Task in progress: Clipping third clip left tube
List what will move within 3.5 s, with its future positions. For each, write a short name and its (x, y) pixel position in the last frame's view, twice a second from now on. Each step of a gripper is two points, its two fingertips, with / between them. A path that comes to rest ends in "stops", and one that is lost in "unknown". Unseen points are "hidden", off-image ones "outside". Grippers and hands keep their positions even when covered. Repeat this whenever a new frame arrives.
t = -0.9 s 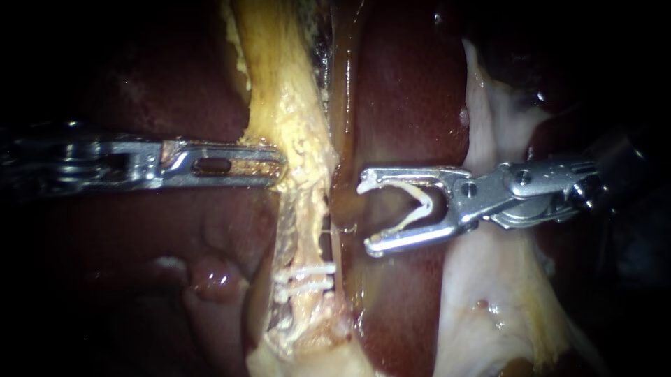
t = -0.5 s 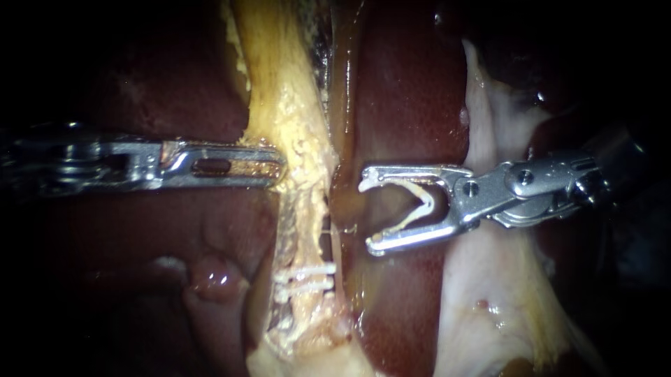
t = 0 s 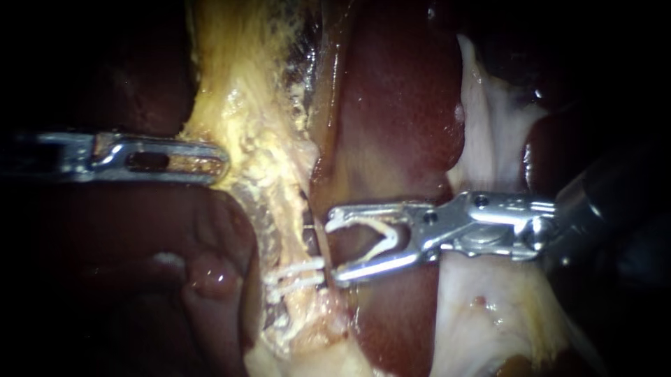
white surgical clip: (365, 241) (323, 243) (306, 252) (289, 262) (272, 258) (259, 240) (255, 230) (243, 223)
yellow gallbladder neck with duct: (262, 130) (246, 128) (244, 127) (243, 126) (241, 124) stops
left gripper: (230, 163)/(228, 169) (197, 160)/(195, 165) (195, 159)/(193, 164) (192, 157)/(190, 163) stops
right gripper: (328, 216)/(335, 281) (290, 221)/(297, 276) (274, 233)/(280, 287) (258, 246)/(263, 297) (241, 243)/(245, 290) (225, 223)/(230, 268) (221, 218)/(225, 254) (207, 226)/(209, 234)

